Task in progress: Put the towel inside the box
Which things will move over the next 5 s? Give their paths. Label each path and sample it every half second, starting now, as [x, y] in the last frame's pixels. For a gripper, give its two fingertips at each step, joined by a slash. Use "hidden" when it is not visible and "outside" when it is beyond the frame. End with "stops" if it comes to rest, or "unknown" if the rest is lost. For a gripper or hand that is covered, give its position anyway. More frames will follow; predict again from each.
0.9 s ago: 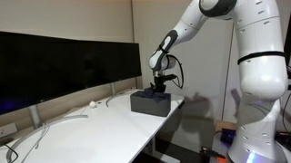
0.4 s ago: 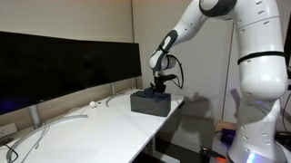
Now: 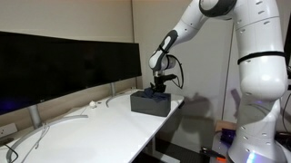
gripper: [161, 98]/[158, 100] [161, 98]/[158, 100] [161, 98]/[158, 99] [162, 96]/[156, 99] [162, 95]/[155, 98] [162, 92]/[155, 95] [162, 87]/[155, 89] [162, 82]/[155, 85] [162, 79]/[155, 81] [160, 79]/[153, 82] [157, 81]/[150, 84]

